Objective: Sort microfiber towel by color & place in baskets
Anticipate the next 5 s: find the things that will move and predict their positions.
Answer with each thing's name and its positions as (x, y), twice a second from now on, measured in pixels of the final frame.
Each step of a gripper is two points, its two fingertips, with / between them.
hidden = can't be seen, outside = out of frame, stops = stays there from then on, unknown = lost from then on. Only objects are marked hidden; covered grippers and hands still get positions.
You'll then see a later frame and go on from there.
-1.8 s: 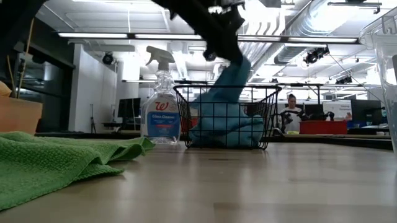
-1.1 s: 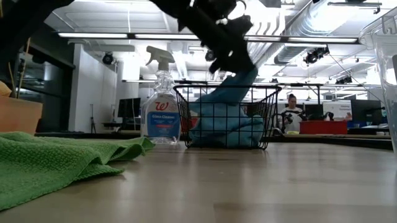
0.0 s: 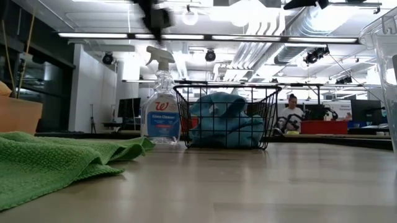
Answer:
green microfiber towel: (53, 163) (53, 164) (70, 155) (150, 106) (198, 75) (222, 69) (260, 53) (298, 37) hidden hidden hidden
robot's left gripper: (164, 49)/(159, 32) (90, 128)/(66, 127) (76, 166)/(73, 168) (168, 34)/(168, 34) (181, 14)/(181, 14) (190, 18)/(190, 18) (200, 8)/(200, 6) (159, 13)/(162, 5) (165, 17)/(170, 6) stops
robot's right gripper: outside/(283, 8) outside/(285, 10) outside/(285, 10) outside/(259, 3) outside/(211, 2) outside/(200, 9) (207, 3)/(206, 4) outside outside outside outside

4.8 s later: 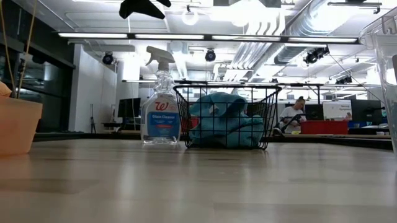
clear plastic bin: (386, 79) (386, 79) (377, 84) stops
robot's left gripper: (165, 17)/(170, 7) (166, 17)/(172, 6) (168, 16)/(174, 6) (173, 9)/outside (176, 1)/outside outside (128, 46)/(128, 46) (127, 53)/(127, 53) (127, 57)/(127, 57) stops
robot's right gripper: outside outside outside outside outside outside (277, 1)/(277, 1) (294, 22)/(294, 22) (319, 15)/(319, 15) (320, 17)/(320, 17) (318, 39)/(318, 39)

